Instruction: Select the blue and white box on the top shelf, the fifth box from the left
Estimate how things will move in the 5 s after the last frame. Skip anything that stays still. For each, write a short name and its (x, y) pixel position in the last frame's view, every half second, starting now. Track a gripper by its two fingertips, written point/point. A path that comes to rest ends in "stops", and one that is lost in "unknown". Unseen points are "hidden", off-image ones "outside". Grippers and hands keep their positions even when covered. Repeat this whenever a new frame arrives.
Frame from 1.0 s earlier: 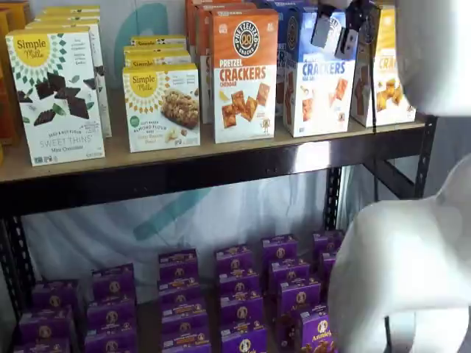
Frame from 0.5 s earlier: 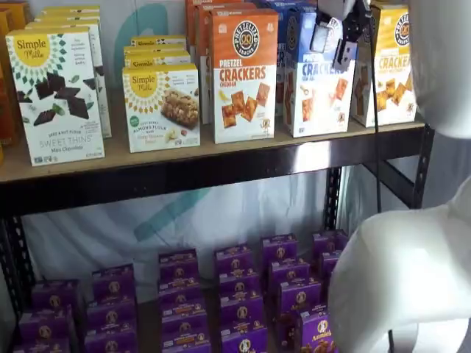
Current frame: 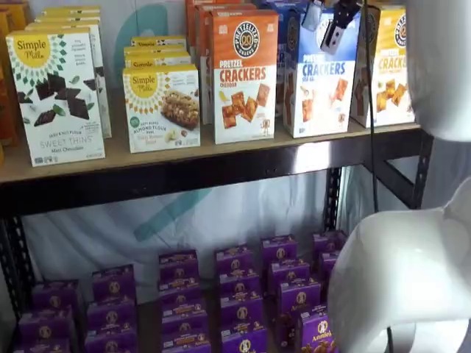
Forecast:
robot gripper: (308, 29)/(327, 52) (308, 5)/(323, 29) (308, 5)/(322, 28) (308, 4)/(320, 26) (312, 13)/(323, 35) (316, 20)/(328, 41) (318, 25)/(328, 44) (318, 29)/(326, 46) (318, 31)/(325, 48) (318, 31)/(325, 46) (322, 29)/(329, 44)

